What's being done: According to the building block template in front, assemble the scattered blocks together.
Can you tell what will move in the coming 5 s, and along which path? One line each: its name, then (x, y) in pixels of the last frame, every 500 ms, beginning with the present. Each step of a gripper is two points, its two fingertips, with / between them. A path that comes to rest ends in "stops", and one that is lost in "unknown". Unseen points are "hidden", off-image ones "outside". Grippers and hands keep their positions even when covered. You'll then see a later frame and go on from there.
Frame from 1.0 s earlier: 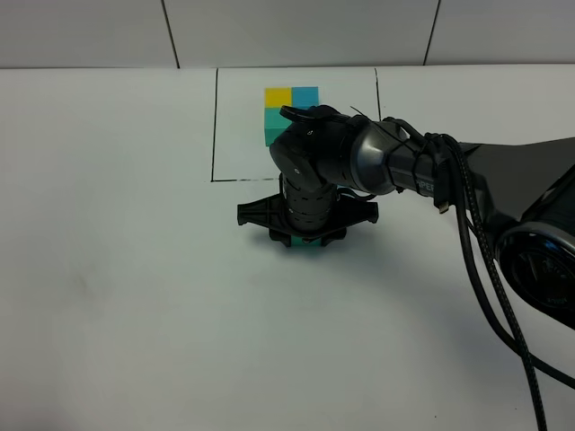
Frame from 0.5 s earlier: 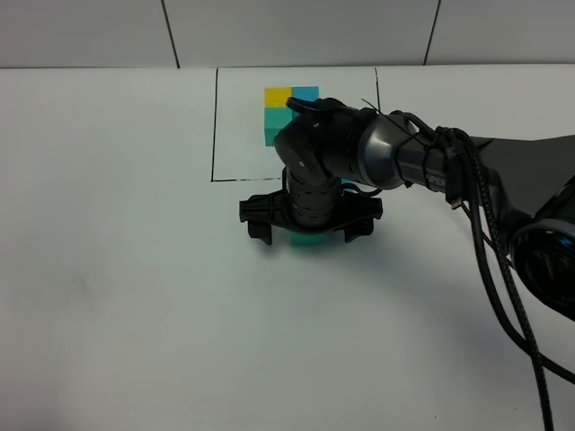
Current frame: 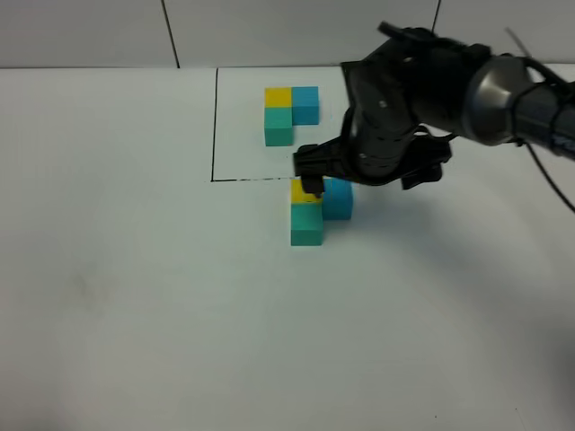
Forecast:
black robot gripper: (318, 195)/(406, 188) (466, 211)/(517, 206) (571, 260)/(573, 256) outside outside outside outside outside outside outside outside

